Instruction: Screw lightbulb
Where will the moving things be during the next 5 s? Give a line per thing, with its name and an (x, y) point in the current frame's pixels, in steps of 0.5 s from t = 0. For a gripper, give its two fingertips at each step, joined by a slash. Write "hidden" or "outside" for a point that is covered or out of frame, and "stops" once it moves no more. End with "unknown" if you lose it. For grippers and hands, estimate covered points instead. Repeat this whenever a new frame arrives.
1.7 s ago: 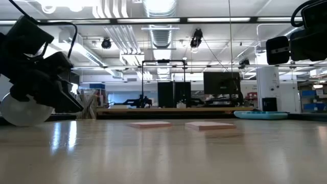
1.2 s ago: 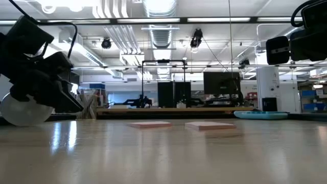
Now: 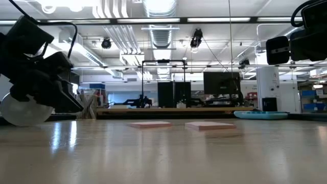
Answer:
left gripper: (83, 109)/(81, 110) (83, 109)/(81, 110) (92, 92)/(90, 93) (102, 48)/(102, 53) (102, 26)/(103, 34) (110, 40)/(108, 46) (99, 40)/(99, 45) (83, 21)/(81, 24) (70, 5)/(64, 7) outside outside
right gripper: outside outside outside outside (250, 19)/(249, 24) (231, 12)/(228, 20) (207, 11)/(204, 22) (185, 4)/(183, 9) outside outside outside

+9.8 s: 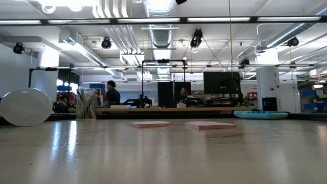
white lightbulb: (27, 107) (25, 107) (26, 108) (55, 107) (71, 109) (77, 109) (79, 108) stops
red desk lamp: hidden (2, 129) (49, 81) (99, 71) (111, 82) (116, 90) (120, 95) (129, 100) (134, 102) stops
pink sticky note pad: (149, 124) (149, 124) (149, 124) (149, 124) (149, 124) (146, 125) (143, 125) (136, 125) (132, 125) stops
left gripper: outside outside (133, 1)/(130, 5) (181, 35)/(176, 39) (197, 67)/(196, 73) (199, 89)/(196, 92) (198, 93)/(192, 97) (187, 92)/(180, 102) (150, 90)/(143, 96) (103, 97)/(106, 91) (77, 123)/(102, 112)
right gripper: outside outside outside (204, 4)/(207, 1) (212, 19)/(217, 22) (217, 5)/(221, 6) (221, 45)/(221, 42) (233, 74)/(229, 66) (238, 74)/(232, 66) (239, 73)/(231, 66) (241, 70)/(231, 66)

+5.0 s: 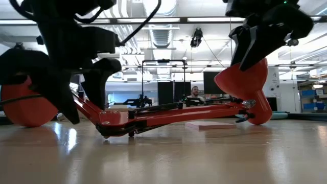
red desk lamp: (134, 102) (126, 105) (128, 105) (128, 105) (125, 101) (117, 104) stops
left gripper: (77, 123)/(102, 112) (70, 123)/(84, 119) (77, 121)/(89, 119) (73, 121)/(85, 119) (65, 108)/(77, 108) (70, 76)/(80, 78) (60, 59)/(57, 56) (38, 79)/(36, 77) (31, 84)/(33, 84) (38, 91)/(41, 91) (62, 94)/(64, 94)
right gripper: (241, 70)/(231, 66) (243, 67)/(234, 63) (237, 67)/(230, 62) (235, 75)/(230, 72) (235, 56)/(231, 55) (208, 11)/(210, 13) (192, 20)/(194, 22) (176, 20)/(178, 22) outside outside outside

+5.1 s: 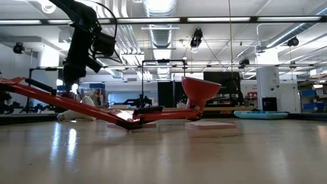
white lightbulb: (80, 108) (80, 108) (95, 108) (111, 108) (120, 104) (143, 90) (178, 67) (206, 51) (204, 59) (204, 65) (204, 69)
left gripper: (67, 95)/(69, 95) (71, 108)/(75, 107) (75, 117)/(82, 116) (90, 119)/(99, 119) (105, 116)/(112, 115) (135, 101)/(138, 99) (178, 77)/(177, 77) (211, 61)/(207, 61) (209, 69)/(205, 69) (209, 75)/(205, 74) (210, 79)/(205, 78)
right gripper: outside outside outside outside (203, 13)/(206, 15) (209, 8)/(211, 11) (205, 11)/(206, 18) (200, 18)/(202, 26) (196, 37)/(198, 39) (194, 45)/(196, 47) (195, 50)/(198, 51)

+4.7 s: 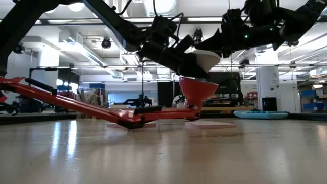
white lightbulb: (204, 66) (203, 71) (200, 76) (197, 79) (194, 81) (191, 82) (189, 83) (187, 83) (187, 83) (187, 83) (181, 82)
red desk lamp: (115, 103) (115, 103) (112, 103) (109, 103) (108, 103) (107, 103) (105, 102) stops
left gripper: (209, 77)/(205, 76) (210, 80)/(205, 79) (205, 84)/(200, 82) (200, 86)/(195, 84) (194, 85)/(189, 83) (189, 82)/(184, 80) (184, 68)/(177, 69) (182, 57)/(174, 59) (186, 49)/(181, 52) (177, 61)/(172, 61) (180, 63)/(177, 63)
right gripper: (194, 47)/(197, 48) (196, 52)/(198, 53) (193, 56)/(196, 57) (190, 59)/(192, 60) (185, 58)/(188, 60) (184, 58)/(186, 60) (195, 61)/(197, 63) (205, 70)/(208, 72) (213, 87)/(216, 88) (204, 87)/(206, 89) (195, 83)/(197, 84)

